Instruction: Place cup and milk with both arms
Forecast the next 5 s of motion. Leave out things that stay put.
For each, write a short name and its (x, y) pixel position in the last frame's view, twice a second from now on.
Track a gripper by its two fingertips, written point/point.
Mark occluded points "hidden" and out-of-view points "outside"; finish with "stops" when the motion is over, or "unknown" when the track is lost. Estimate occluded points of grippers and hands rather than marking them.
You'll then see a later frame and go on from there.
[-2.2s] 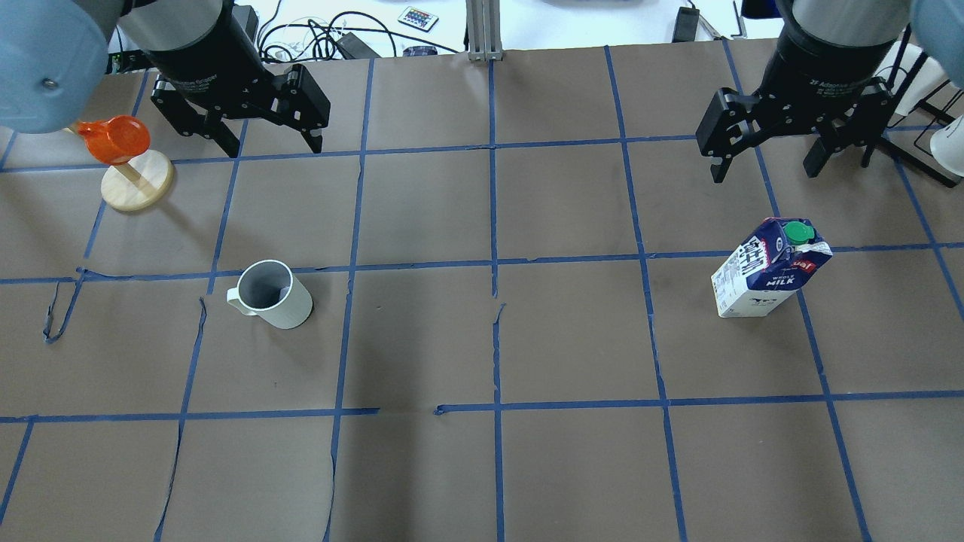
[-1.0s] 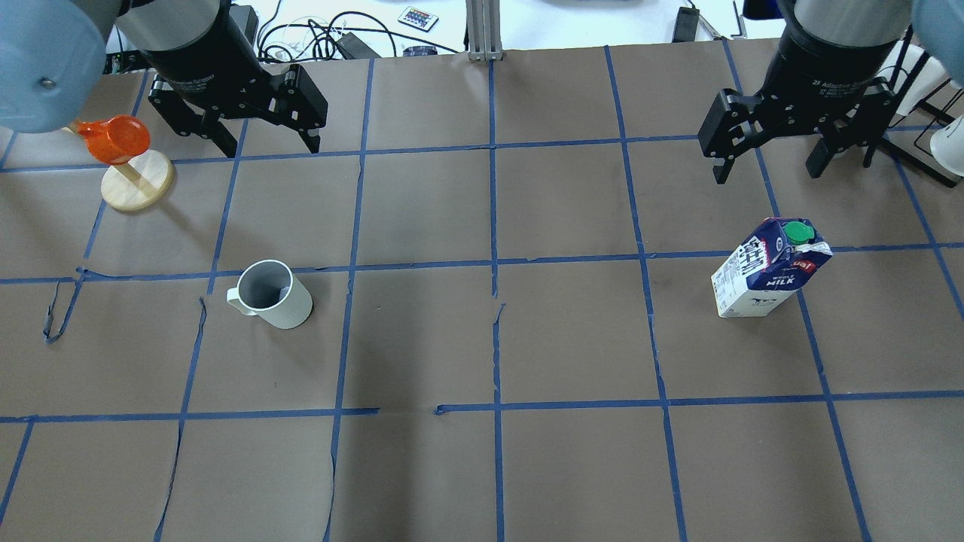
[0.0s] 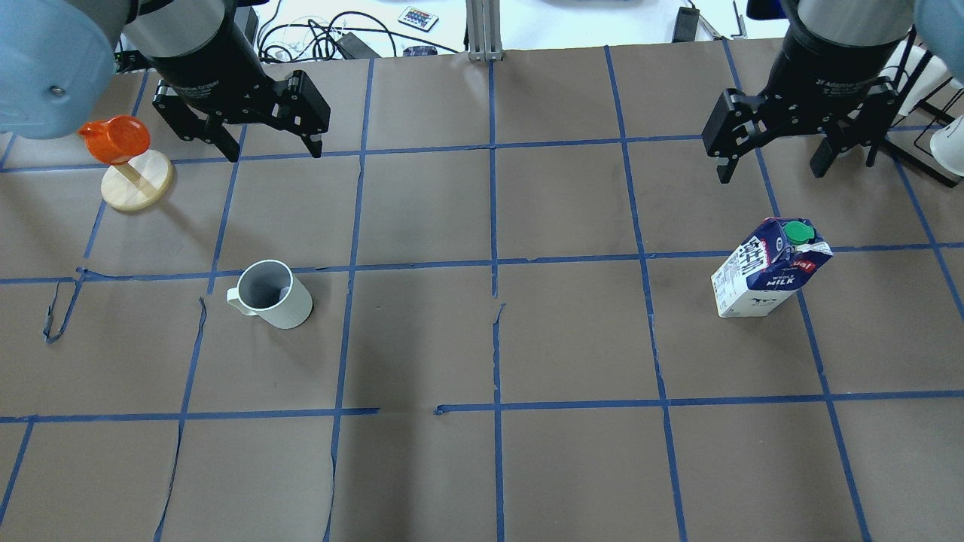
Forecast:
white mug: (274, 294) (274, 294) (274, 294) (274, 294) (274, 294) (274, 294) (286, 293) (375, 284) (434, 271) (472, 257) (495, 248)
blue and white milk carton: (770, 268) (770, 268) (770, 268) (770, 268) (770, 268) (770, 268) (770, 268) (769, 269) (766, 263) (764, 255) (741, 244)
robot's left gripper: (240, 156)/(316, 152) (241, 157)/(316, 152) (233, 182)/(306, 175) (250, 250)/(313, 245) (273, 290)/(327, 289) (286, 296)/(314, 296) (306, 287)/(309, 287) (403, 269)/(405, 268) (487, 248)/(489, 247) (517, 238)/(520, 237) (495, 230)/(525, 224)
robot's right gripper: (723, 177)/(809, 172) (772, 167)/(856, 160) (819, 155)/(898, 150) (778, 190)/(847, 189) (757, 225)/(822, 226) (757, 237)/(821, 237) (753, 242)/(815, 241) (759, 243)/(805, 243) (769, 242)/(794, 242) (771, 227)/(797, 228) (747, 219)/(772, 220)

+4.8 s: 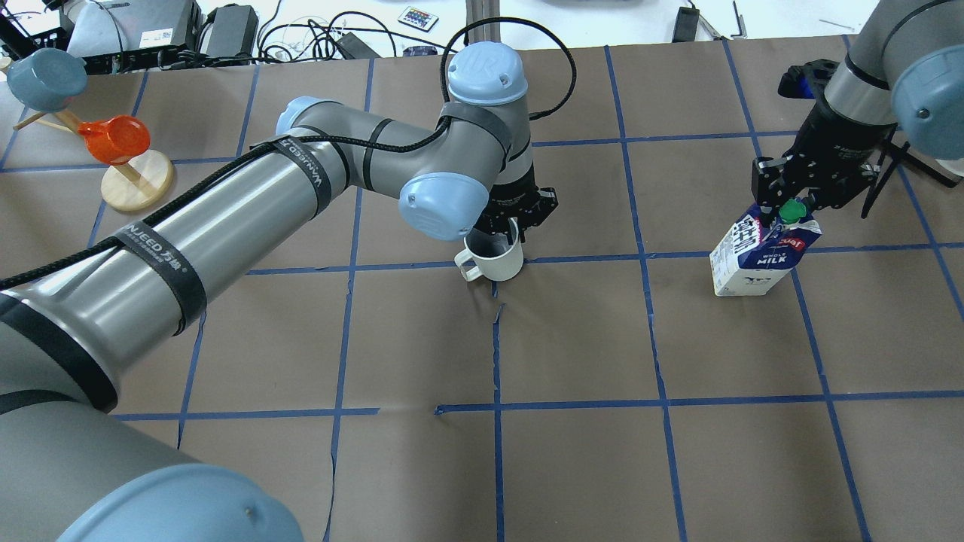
blue and white milk carton: (762, 250) (711, 238) (631, 225) (582, 218) (563, 218) (559, 218) (559, 218) (553, 228) stops
robot's left gripper: (511, 237)/(518, 235) (453, 205)/(504, 193) (336, 178)/(403, 160) (257, 200)/(333, 186) (237, 169)/(309, 161) (221, 170)/(295, 165) (211, 179)/(287, 175) stops
robot's right gripper: (760, 222)/(785, 224) (715, 211)/(740, 212) (633, 198)/(658, 200) (578, 196)/(602, 196) (550, 200)/(573, 201) (548, 202)/(569, 203) (549, 201)/(569, 202) (541, 212)/(562, 213) (538, 212)/(562, 213) (542, 194)/(603, 196) (618, 187)/(688, 181)

